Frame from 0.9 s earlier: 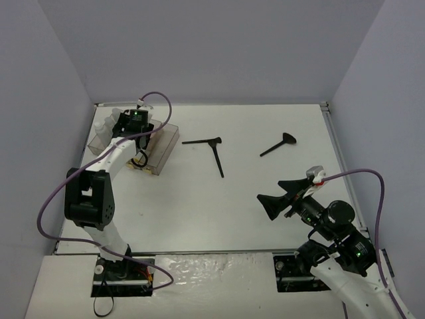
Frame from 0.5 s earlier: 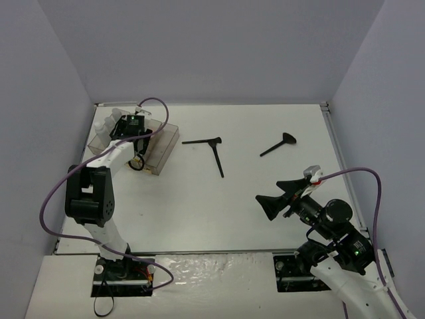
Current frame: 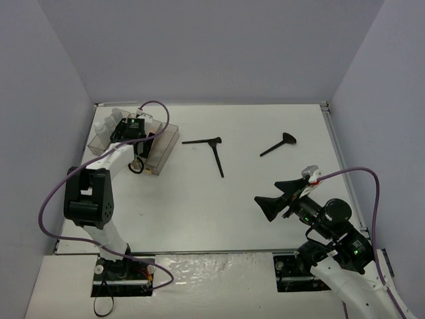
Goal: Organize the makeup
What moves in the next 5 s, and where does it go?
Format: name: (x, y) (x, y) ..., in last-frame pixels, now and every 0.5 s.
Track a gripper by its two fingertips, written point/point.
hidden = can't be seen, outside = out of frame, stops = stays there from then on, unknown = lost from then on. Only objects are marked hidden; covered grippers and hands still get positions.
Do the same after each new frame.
black fan makeup brush: (280, 144) (280, 144) (280, 144) (280, 144) hidden (218, 140) (206, 156) (207, 153) (184, 143) hidden hidden
robot's left gripper: (119, 144)/(139, 151) (118, 138)/(142, 143) (119, 152)/(145, 153) (125, 167)/(150, 167) (127, 167)/(152, 168) (158, 159)/(178, 160) (199, 151)/(216, 154) (212, 151)/(214, 151) (187, 142)/(190, 142) (162, 135)/(164, 136) (154, 136)/(169, 143)
robot's right gripper: (255, 197)/(274, 183) (257, 188)/(278, 179) (259, 156)/(283, 163) (264, 142)/(279, 150) (271, 150)/(272, 151) (238, 151)/(241, 151) (211, 170)/(213, 169) (211, 167)/(213, 166) (211, 177)/(228, 166) (230, 181)/(250, 170) (236, 184)/(257, 174)

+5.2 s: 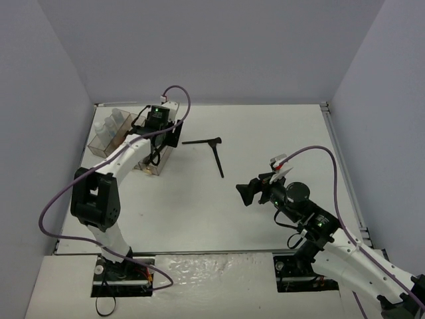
black angled makeup brush: (216, 158) (216, 159) (215, 161) (209, 161) (179, 154) (159, 149) (162, 150) (163, 151) hidden hidden hidden
slim black makeup brush: (203, 141) (203, 141) (203, 140) (203, 140) (204, 140) (205, 140) (205, 140) (205, 140) (204, 140) (192, 144) (174, 146)
robot's left gripper: (158, 135)/(174, 140) (212, 149)/(229, 152) (212, 158)/(222, 159) (208, 168)/(210, 168) (165, 131)/(168, 132) (155, 140)/(162, 144) (160, 133)/(175, 139) (193, 142)/(206, 147) (204, 147)/(205, 147) (186, 145)/(188, 145) (159, 142)/(162, 143)
robot's right gripper: (237, 185)/(259, 174) (246, 187)/(267, 176) (251, 191)/(272, 180) (251, 192)/(272, 181) (250, 192)/(271, 181) stops

